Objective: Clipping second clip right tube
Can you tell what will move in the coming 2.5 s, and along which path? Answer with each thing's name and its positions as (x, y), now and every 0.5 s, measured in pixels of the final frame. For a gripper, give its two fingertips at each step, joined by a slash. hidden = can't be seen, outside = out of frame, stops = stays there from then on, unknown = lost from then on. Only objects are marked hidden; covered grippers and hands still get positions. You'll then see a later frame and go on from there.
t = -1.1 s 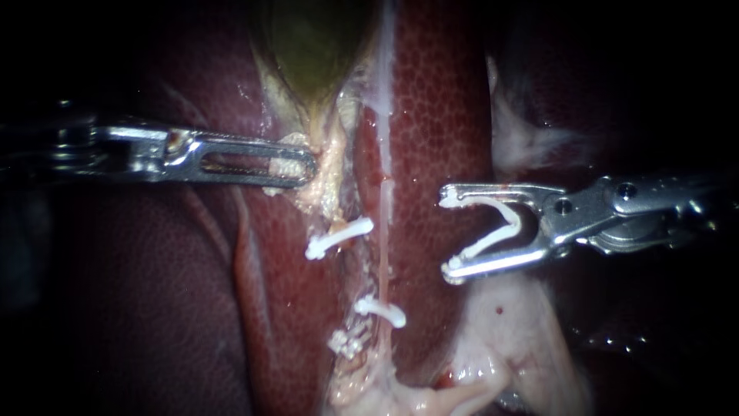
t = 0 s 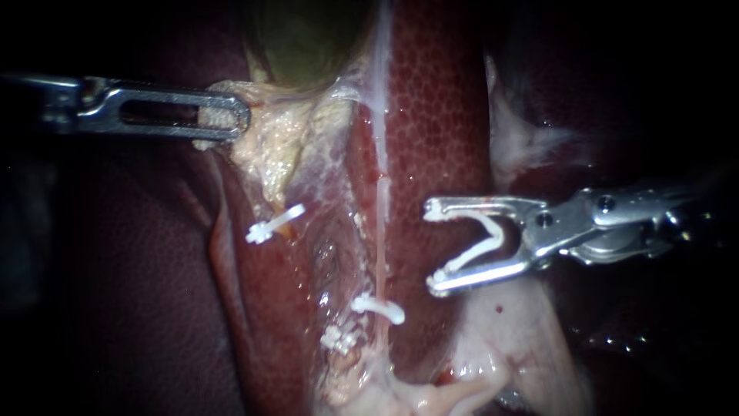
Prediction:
white surgical clip: (466, 242) (432, 260) (398, 278) (386, 286) (374, 293) (367, 297)
right gripper: (425, 206)/(431, 288) (397, 231)/(400, 301) (369, 257)/(368, 314) (357, 272)/(355, 313) (344, 288)/(343, 311) (336, 297)/(335, 310)

